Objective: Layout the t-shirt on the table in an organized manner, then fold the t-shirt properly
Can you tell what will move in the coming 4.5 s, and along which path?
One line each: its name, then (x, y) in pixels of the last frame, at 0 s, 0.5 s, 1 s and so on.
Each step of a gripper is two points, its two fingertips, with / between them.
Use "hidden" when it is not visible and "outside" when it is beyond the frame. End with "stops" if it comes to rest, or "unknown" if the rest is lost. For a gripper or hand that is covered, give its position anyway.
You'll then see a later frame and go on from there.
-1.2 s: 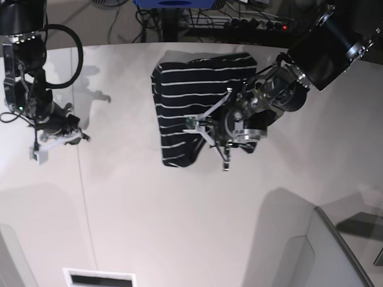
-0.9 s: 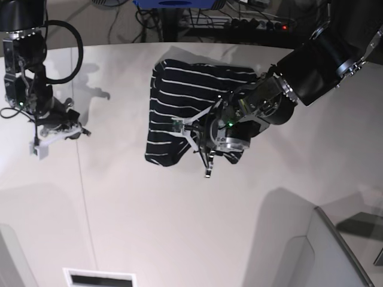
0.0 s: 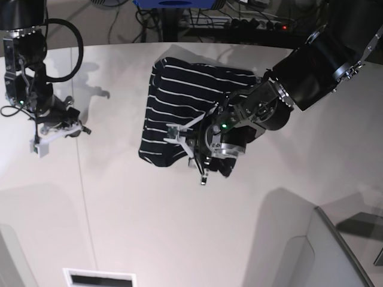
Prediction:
navy white-striped t-shirt: (196, 115) (196, 115) (196, 115) (195, 115) (191, 114) (188, 114) stops
robot's left gripper: (197, 155)/(200, 137) (192, 196)/(195, 176) (246, 121)/(246, 121) (236, 100)/(236, 100) (236, 93)/(235, 93) (251, 120)/(251, 119) (287, 73)/(287, 73) (282, 8)/(282, 8) outside (238, 7)/(238, 7)
robot's right gripper: (81, 136)/(81, 136) (88, 133)/(88, 133) (188, 110)/(188, 110) (188, 87)/(188, 87) (173, 93)/(173, 93) (169, 112)/(169, 112) (97, 92)/(97, 92) (90, 27)/(90, 27) outside (92, 11)/(92, 11)

